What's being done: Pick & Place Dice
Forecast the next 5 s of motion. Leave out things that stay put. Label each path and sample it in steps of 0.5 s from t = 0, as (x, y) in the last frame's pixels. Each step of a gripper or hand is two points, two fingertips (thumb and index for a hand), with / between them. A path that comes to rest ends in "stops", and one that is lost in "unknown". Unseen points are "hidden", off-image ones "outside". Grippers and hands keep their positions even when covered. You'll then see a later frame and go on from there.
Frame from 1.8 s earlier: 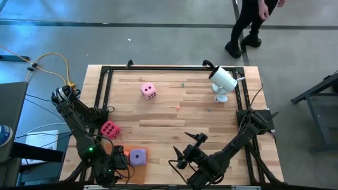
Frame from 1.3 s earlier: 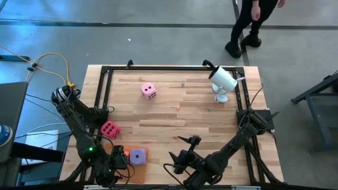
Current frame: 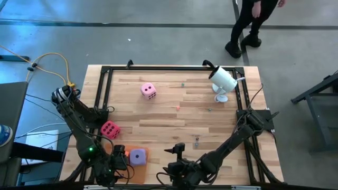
hand on the left: (259, 15)/(257, 17) (259, 15)/(257, 17) (258, 14)/(256, 16) (258, 14)/(256, 16) (259, 14)/(256, 16) (260, 15)/(257, 17) (260, 15)/(257, 17) (259, 14)/(257, 17) (259, 12)/(256, 15) (259, 9)/(256, 12) (234, 1)/(232, 2)
hand on the right: (278, 5)/(279, 7) (279, 5)/(280, 8) (278, 4)/(280, 7) (278, 4)/(279, 7) (277, 4)/(279, 6) (278, 3)/(279, 6) (277, 3)/(279, 6) (277, 4)/(278, 6) (279, 4)/(281, 7) (283, 6)/(284, 9) (267, 22)/(268, 26)
robot's left gripper: (128, 163)/(124, 178) (128, 162)/(124, 177) (132, 159)/(127, 174) (130, 160)/(125, 174) (131, 159)/(126, 173) (129, 160)/(125, 174) (125, 156)/(122, 170) (122, 151)/(120, 164) (119, 157)/(117, 172) (124, 154)/(121, 169) (133, 157)/(129, 172)
robot's right gripper: (163, 167)/(165, 151) (162, 172)/(163, 155) (157, 177)/(159, 159) (155, 181)/(156, 162) (152, 188)/(151, 169) outside/(152, 173) (152, 189)/(151, 170) outside/(152, 172) (152, 188)/(152, 169) stops

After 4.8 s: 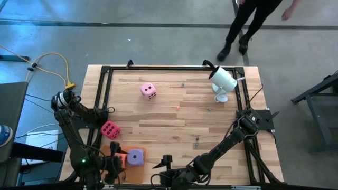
hand on the left: (245, 2)/(242, 4) (223, 3)/(221, 5) (210, 12)/(208, 15) (205, 23)/(203, 27) (206, 31)/(204, 34) (202, 32)/(200, 34) (204, 33)/(202, 36) (205, 34)/(202, 36) (206, 38)/(204, 41) (207, 43)/(204, 45) (191, 39)/(189, 42)
hand on the right: (283, 16)/(284, 20) (250, 27)/(251, 31) (238, 33)/(239, 36) (240, 41)/(242, 45) (237, 45)/(238, 49) (236, 46)/(237, 49) (237, 45)/(238, 49) (237, 45)/(239, 49) (256, 49)/(258, 53) (283, 25)/(282, 32) (269, 26)/(266, 34)
robot's left gripper: (128, 154)/(126, 169) (137, 154)/(133, 168) stops
robot's right gripper: (154, 188)/(153, 169) (158, 180)/(161, 162) (164, 171)/(170, 155) (159, 173)/(165, 157) (148, 173)/(151, 157) (175, 144)/(185, 136) (197, 148)/(205, 141) (194, 149)/(201, 140) (196, 151)/(205, 146) (194, 146)/(201, 143) (193, 140)/(200, 137)

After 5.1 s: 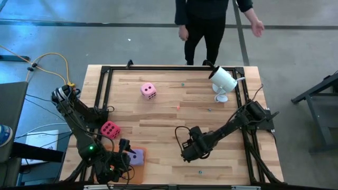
hand on the left: (187, 37)/(185, 41) (185, 36)/(183, 40) (186, 36)/(184, 40) (205, 28)/(203, 32) (225, 11)/(223, 15) (221, 11)/(219, 14) (204, 24)/(202, 27) (188, 36)/(186, 40) stops
hand on the right: (264, 28)/(261, 36) (225, 35)/(227, 40) (227, 34)/(229, 38) (231, 38)/(234, 42) (245, 41)/(249, 44) (242, 39)/(247, 42) (227, 36)/(231, 40) (212, 34)/(214, 37) (218, 34)/(220, 37) stops
robot's left gripper: (136, 154)/(132, 169) (136, 154)/(132, 169) (136, 154)/(132, 169) (136, 154)/(132, 169) (136, 154)/(132, 169) (137, 154)/(132, 169) (137, 154)/(132, 169) (142, 146)/(140, 161) (145, 146)/(144, 161) (154, 145)/(153, 160) (142, 147)/(144, 161)
robot's right gripper: (193, 139)/(200, 137) (194, 139)/(201, 136) (193, 139)/(200, 136) (193, 139)/(200, 137) (193, 140)/(200, 138) (195, 139)/(197, 138) (193, 139)/(194, 138) (169, 146)/(170, 145) (159, 164)/(160, 163) (159, 167)/(160, 166) (159, 168)/(160, 167)

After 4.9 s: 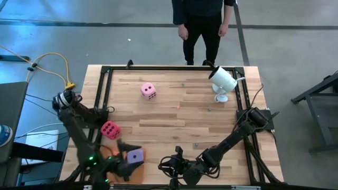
robot's left gripper: (143, 146)/(145, 160) (151, 144)/(153, 157) (157, 154)/(157, 166) (159, 160)/(158, 173) (163, 160)/(162, 173) (164, 161)/(162, 174) (164, 163)/(162, 174) (163, 164)/(162, 172) (163, 166)/(162, 170) stops

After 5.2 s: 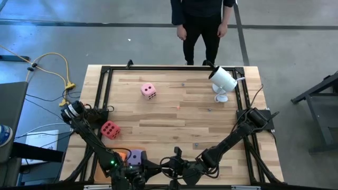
hand on the left: (186, 37)/(184, 40) (186, 37)/(184, 40) (185, 39)/(183, 42) (186, 39)/(184, 42) (186, 38)/(185, 41) (186, 37)/(185, 40) (187, 37)/(185, 40) (187, 37)/(185, 40) (187, 37)/(185, 40) (187, 37)/(185, 40) (195, 38)/(193, 41)
hand on the right: (218, 34)/(219, 37) (218, 35)/(220, 38) (217, 35)/(219, 39) (217, 35)/(219, 38) (217, 35)/(219, 38) (217, 34)/(219, 37) (218, 34)/(219, 37) (218, 33)/(220, 36) (218, 33)/(220, 36) (218, 33)/(220, 36) (224, 31)/(226, 34)
robot's left gripper: (162, 168)/(161, 171) (161, 169)/(160, 172) (161, 168)/(160, 171) (159, 170)/(159, 171) (159, 170)/(158, 171) (136, 182)/(136, 184) (119, 176)/(118, 179) (127, 177)/(126, 180) (129, 173)/(127, 181) (129, 172)/(126, 183) (131, 171)/(128, 182)
robot's right gripper: (158, 169)/(158, 168) (158, 169)/(158, 168) (158, 171)/(158, 170) (158, 174)/(158, 172) (158, 177)/(158, 171) stops

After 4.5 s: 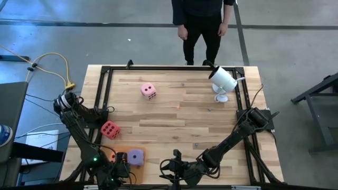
hand on the left: (187, 37)/(185, 40) (195, 38)/(193, 41) (212, 41)/(210, 44) (230, 44)/(227, 47) (253, 48)/(250, 51) (279, 48)/(275, 51) (297, 38)/(292, 41) (312, 26)/(307, 29) (330, 27)/(324, 30) outside outside
hand on the right: (218, 33)/(220, 36) (224, 31)/(226, 34) outside outside outside outside outside (265, 1)/(267, 3) outside outside outside
robot's left gripper: (129, 172)/(126, 183) (131, 171)/(128, 182) (132, 170)/(129, 181) (134, 166)/(129, 183) (136, 163)/(129, 180) (114, 139)/(108, 155) (112, 134)/(104, 147) (110, 125)/(104, 139) (111, 122)/(105, 136) (113, 122)/(108, 136) (114, 123)/(108, 136)

